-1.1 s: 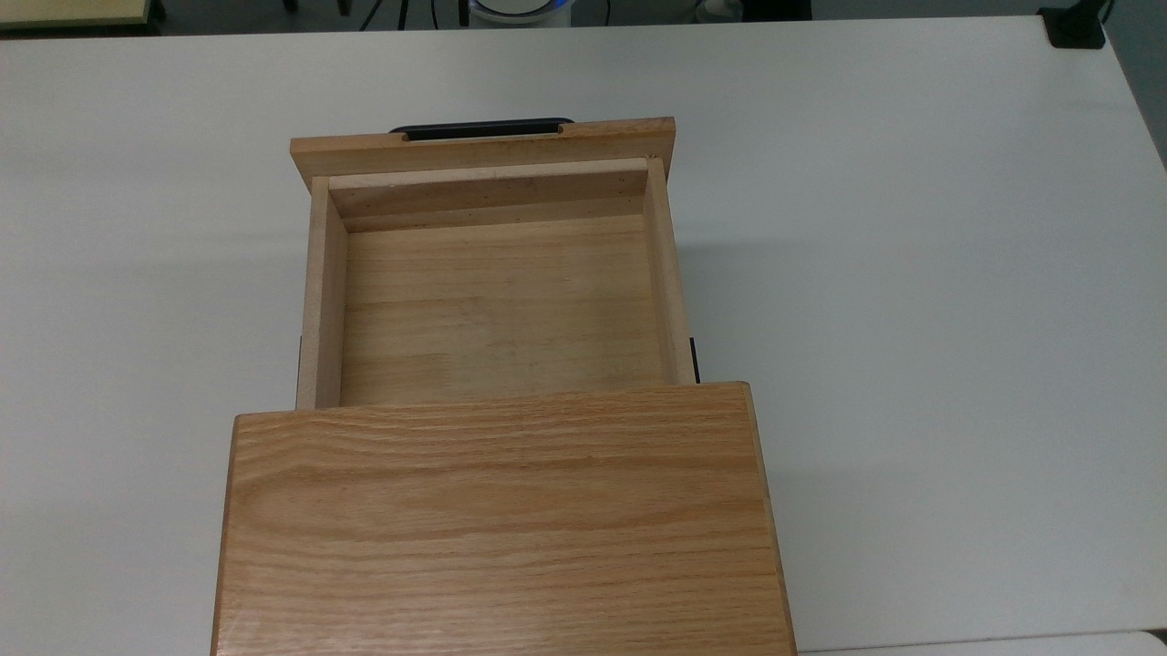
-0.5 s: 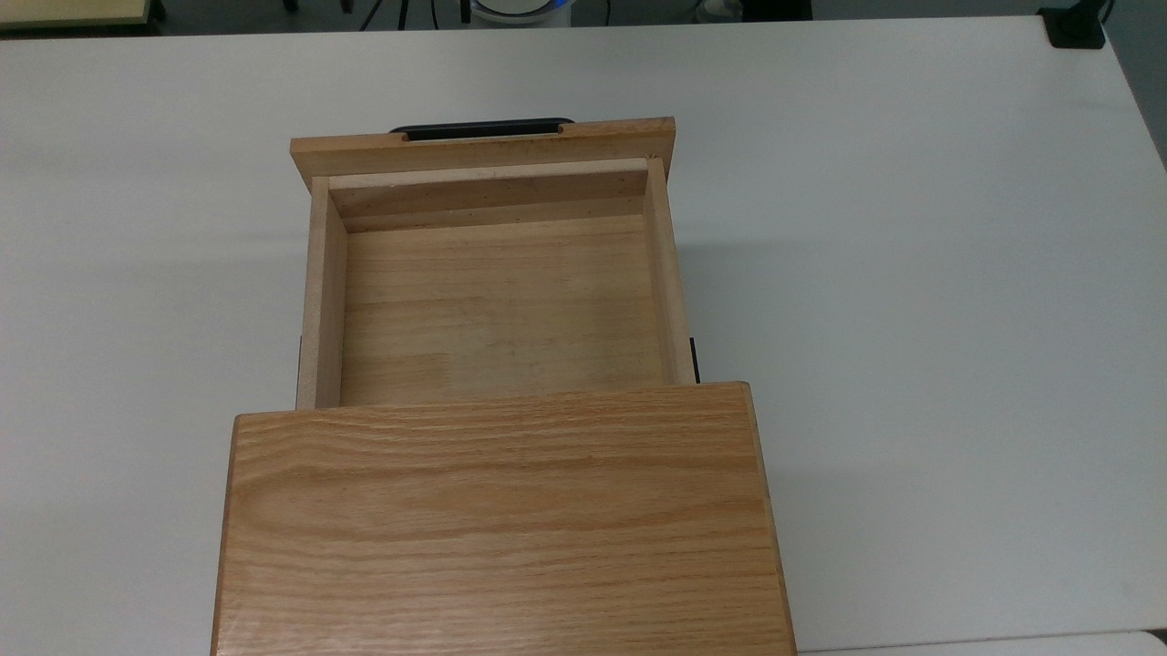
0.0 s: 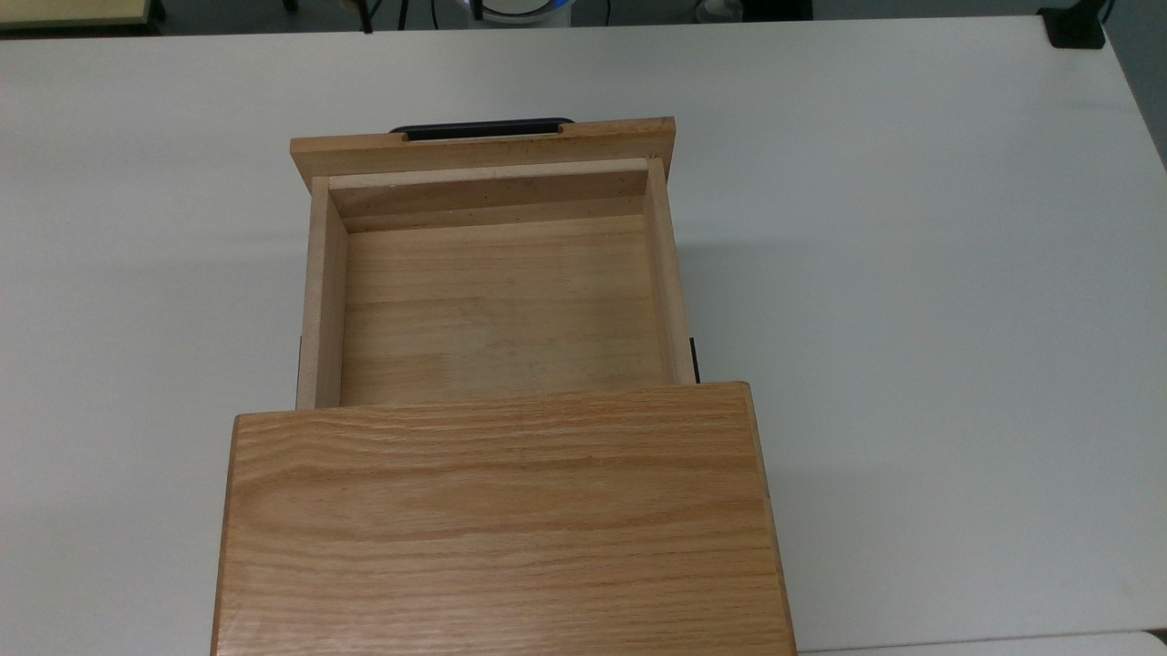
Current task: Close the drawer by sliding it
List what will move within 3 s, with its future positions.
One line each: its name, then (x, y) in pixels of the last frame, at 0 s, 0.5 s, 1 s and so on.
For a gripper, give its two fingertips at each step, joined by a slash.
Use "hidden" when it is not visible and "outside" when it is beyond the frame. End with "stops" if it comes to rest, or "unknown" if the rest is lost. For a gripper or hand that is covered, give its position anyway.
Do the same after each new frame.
wooden drawer with black handle: (496, 295) (496, 295) (497, 367) (500, 467) (503, 565) stops
gripper: (378, 32)/(476, 18) (458, 99)/(481, 98) (494, 208)/(495, 208) (477, 316)/(477, 317) (469, 388)/(469, 388) (453, 308)/(455, 308) (478, 44)/(542, 66)

